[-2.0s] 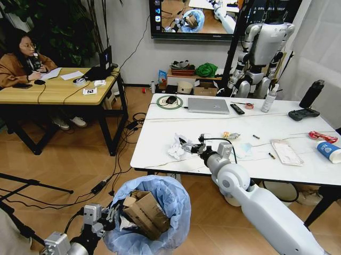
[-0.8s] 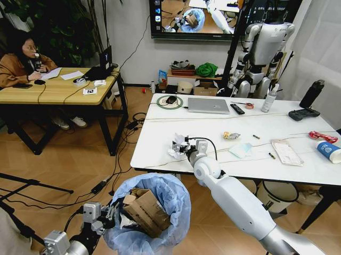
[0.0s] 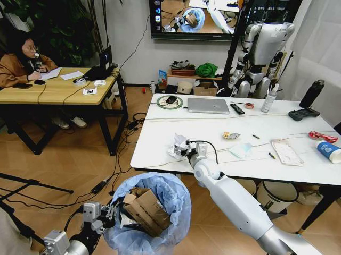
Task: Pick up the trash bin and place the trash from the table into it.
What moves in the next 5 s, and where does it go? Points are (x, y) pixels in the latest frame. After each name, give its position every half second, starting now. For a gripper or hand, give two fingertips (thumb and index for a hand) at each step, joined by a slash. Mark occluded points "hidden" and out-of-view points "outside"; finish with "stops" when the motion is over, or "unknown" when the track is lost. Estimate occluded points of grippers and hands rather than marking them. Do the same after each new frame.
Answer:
crumpled white paper: (178, 147) (177, 147) (181, 143) (181, 143) (180, 141) (175, 134) (162, 135) (142, 153) (145, 175) (155, 189) (152, 196)
robot's right gripper: (192, 147)/(176, 146) (186, 146)/(171, 146) (183, 147)/(176, 147) (179, 148)/(179, 148) (179, 147)/(179, 147) (175, 136)/(175, 136) (160, 136)/(160, 136) (136, 157)/(136, 157) (139, 182)/(139, 183) (151, 199)/(151, 199) (149, 209)/(149, 210)

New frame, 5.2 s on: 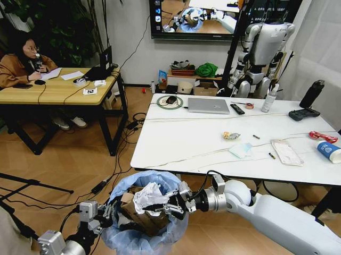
trash bin with blue liner: (145, 213) (145, 215) (145, 214) (146, 215) (147, 219) (150, 221) (154, 220) (157, 221) stops
crumpled white paper: (150, 199) (147, 199) (140, 216) (138, 229) (141, 235) (145, 238) (149, 238) (152, 238) (153, 239) stops
robot's left gripper: (117, 195)/(117, 195) (118, 196)/(118, 196) (118, 196)/(118, 196) (118, 196)/(118, 196) (118, 201)/(118, 201) (122, 204)/(122, 204) (125, 202)/(125, 202) (128, 202)/(128, 202) (130, 202)/(130, 202) stops
robot's right gripper: (147, 209)/(147, 209) (143, 208)/(143, 208) (140, 201)/(141, 215) (142, 196)/(143, 225) (147, 184)/(149, 215) (196, 133)/(188, 151) (248, 126)/(231, 133) (279, 140)/(258, 142) (280, 151)/(260, 150) (277, 153)/(257, 151) (269, 152)/(251, 150)

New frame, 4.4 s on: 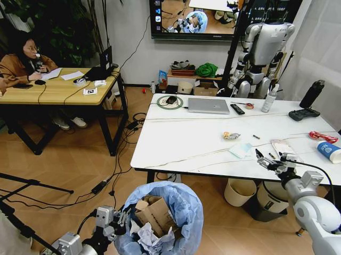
light blue face mask: (241, 150) (241, 150) (241, 150) (241, 150) (241, 150) (240, 150) (240, 148) (241, 147) (243, 146) (242, 145) (229, 142)
hand with bead bracelet: (3, 79)/(7, 82) (7, 79)/(11, 82) (12, 79)/(15, 82) (15, 80)/(19, 83) (18, 80)/(22, 83) (21, 80)/(25, 83) (23, 80)/(27, 83) (24, 79)/(28, 82) (23, 79)/(26, 82) (16, 78)/(19, 81) outside
robot's right gripper: (278, 153)/(258, 151) (271, 153)/(253, 151) (264, 151)/(247, 148) (260, 150)/(243, 148) (257, 150)/(240, 148) (254, 152)/(238, 150) (250, 151)/(236, 149) (245, 149)/(239, 148) (242, 149)/(242, 149) (244, 148)/(244, 148) (235, 141)/(235, 141)

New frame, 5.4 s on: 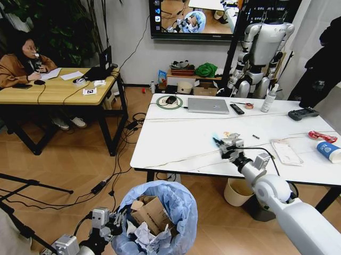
light blue face mask: (215, 139) (182, 159) (160, 179) (158, 196) (158, 208) (158, 215) (159, 218) (159, 219) (159, 217) stops
robot's right gripper: (216, 139)/(216, 139) (178, 151)/(178, 151) (160, 182)/(160, 182) (159, 199)/(159, 199) (161, 206)/(161, 210) (161, 199)/(160, 217) (163, 191)/(161, 218) (169, 171)/(164, 197) (194, 126)/(183, 147) (229, 110)/(211, 115) (234, 120)/(217, 120)

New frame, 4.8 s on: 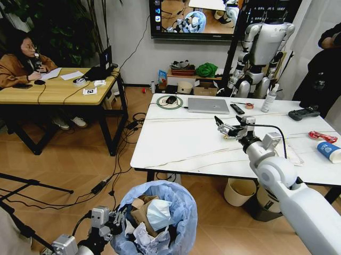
hand with bead bracelet: outside outside outside (13, 74)/(18, 78) (20, 73)/(24, 76) (26, 72)/(31, 75) (28, 72)/(32, 75) (28, 72)/(32, 75) (27, 71)/(31, 74) stops
standing person's left hand in image: outside outside outside outside outside outside (326, 41)/(324, 44) (309, 60)/(305, 61) (303, 65)/(299, 66) (301, 66)/(298, 67) (300, 68)/(296, 68)
standing person's right hand in image: outside outside outside outside outside outside (316, 43)/(312, 47) (327, 79)/(324, 83) (326, 85)/(325, 89) (323, 80)/(321, 84) (320, 76)/(319, 80)
robot's right gripper: (235, 115)/(217, 117) (232, 125)/(215, 124) (226, 131)/(210, 130) (230, 132)/(214, 131) (238, 136)/(222, 133) (239, 137)/(224, 134) (232, 136)/(226, 135) (229, 135)/(229, 135) (230, 135)/(230, 135) (235, 136)/(231, 135) (237, 137)/(226, 134)

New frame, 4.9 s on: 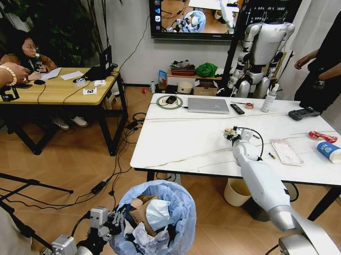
yellow snack wrapper: (231, 131) (231, 131) (231, 131) (216, 129) (202, 127) (188, 140) (175, 178) (167, 192) (161, 192) (154, 198) (151, 202)
standing person's right hand in image: (320, 76)/(319, 80) (321, 76)/(320, 80) (322, 76)/(321, 80) (322, 76)/(321, 80) (322, 76)/(320, 80) (321, 76)/(320, 79) (320, 75)/(319, 79) (321, 75)/(320, 79) (322, 76)/(321, 81) (321, 81)/(322, 87) (322, 79)/(326, 87)
robot's right gripper: (236, 136)/(227, 134) (236, 133)/(224, 130) (234, 131)/(230, 130) (234, 131)/(234, 131) (236, 120)/(235, 120) (183, 136)/(183, 136) (173, 187)/(173, 188) (182, 208)/(182, 208) (171, 193)/(171, 193) (165, 199)/(165, 199) (162, 201)/(161, 208)

